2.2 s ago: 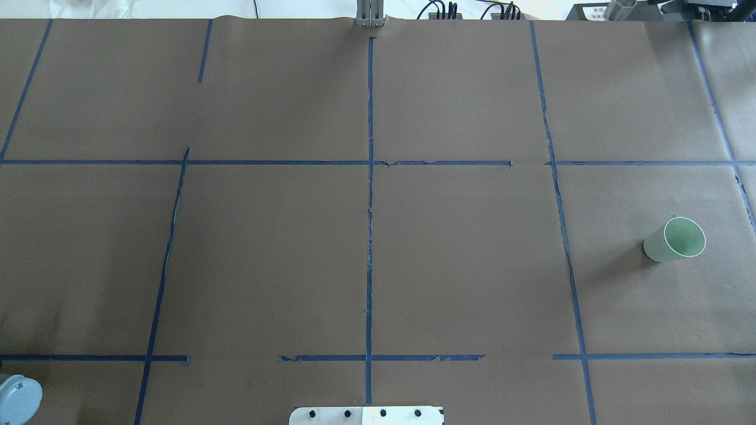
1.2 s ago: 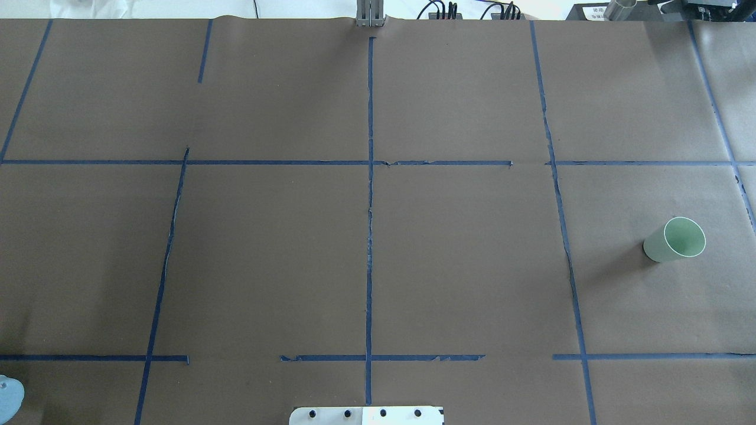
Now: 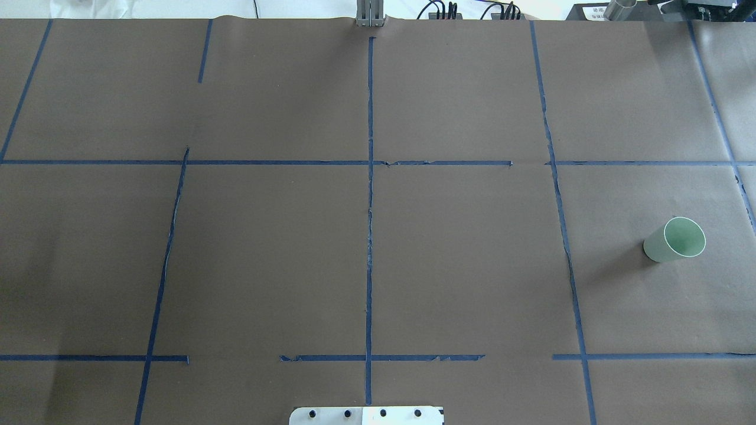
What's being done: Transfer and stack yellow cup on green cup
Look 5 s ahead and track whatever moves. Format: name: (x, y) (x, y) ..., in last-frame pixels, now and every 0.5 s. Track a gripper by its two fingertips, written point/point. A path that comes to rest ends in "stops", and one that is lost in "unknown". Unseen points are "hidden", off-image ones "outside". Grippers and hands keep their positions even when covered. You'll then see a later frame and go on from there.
yellow cup: hidden hidden hidden hidden hidden hidden (268, 4) (315, 26) (350, 57) (359, 74) (361, 82)
robot's left gripper: outside outside outside outside outside outside outside (301, 25)/(341, 25) (332, 53)/(370, 52) (341, 70)/(379, 70) (345, 83)/(382, 83)
robot's right gripper: outside outside outside outside outside outside outside (748, 129)/outside (628, 80)/(681, 87) (513, 53)/(568, 62) (409, 19)/(466, 27)

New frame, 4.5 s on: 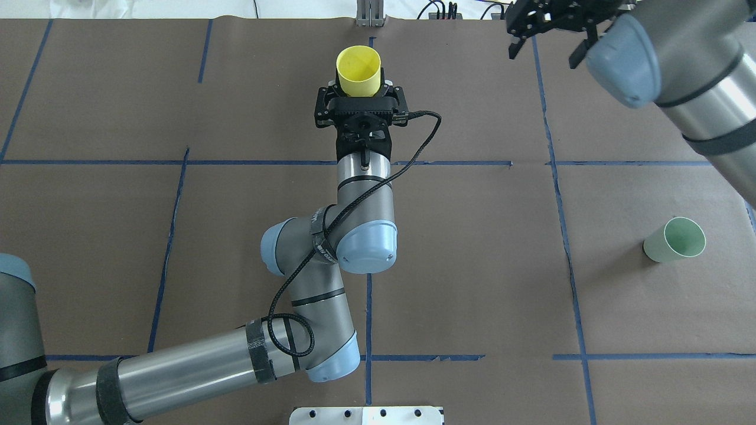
yellow cup: (359, 74) (361, 82) (362, 90) (363, 92) (363, 92) (363, 92) (362, 91) (361, 90) (358, 70) (350, 13) hidden
robot's left gripper: (341, 70)/(379, 70) (345, 83)/(382, 83) (345, 86)/(382, 87) (345, 87)/(381, 88) (345, 88)/(382, 89) (345, 87)/(382, 88) (344, 87)/(381, 88) (336, 91)/(377, 93) (330, 95)/(380, 97) (324, 100)/(373, 102) (316, 94)/(365, 100)
robot's right gripper: (513, 53)/(568, 62) (409, 19)/(466, 27) (365, 42)/(421, 44) (366, 75)/(414, 72) (373, 93)/(411, 89) (372, 100)/(401, 97) (381, 99)/(390, 98) (385, 90)/(390, 89) (383, 73)/(386, 73) outside outside

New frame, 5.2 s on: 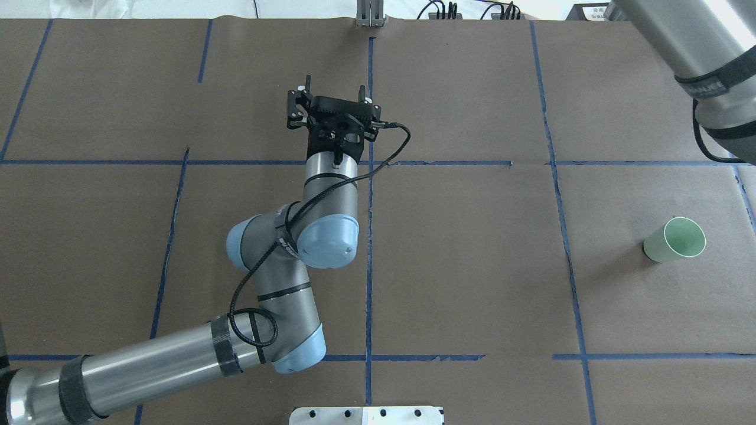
yellow cup: hidden (471, 4) (537, 51) (602, 104) (663, 169) (685, 194) (701, 213) (705, 220) (690, 231) (686, 234) (683, 236)
robot's left gripper: (310, 78)/(358, 87) (251, 53)/(297, 68) (195, 67)/(241, 83) (144, 97)/(189, 109) (64, 107)/(110, 122) (35, 117)/(84, 132) (35, 117)/(84, 132) (35, 117)/(84, 131) (37, 115)/(85, 130) (36, 114)/(85, 129) (6, 100)/(54, 118)
robot's right gripper: outside outside (571, 38)/(573, 38) (628, 102)/(630, 101) (686, 164)/(689, 164) (718, 197)/(720, 196) (727, 212)/(728, 211) (730, 216)/(731, 215) (724, 221)/(733, 219) (714, 222)/(755, 214) outside

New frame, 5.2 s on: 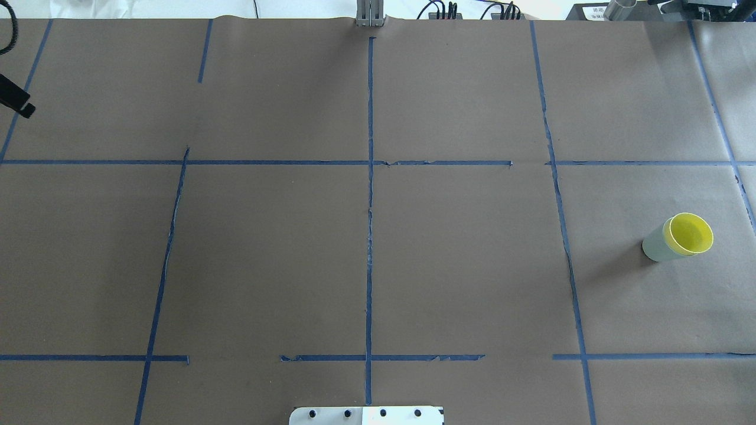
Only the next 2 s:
robot's left gripper: outside/(29, 113) outside outside outside outside

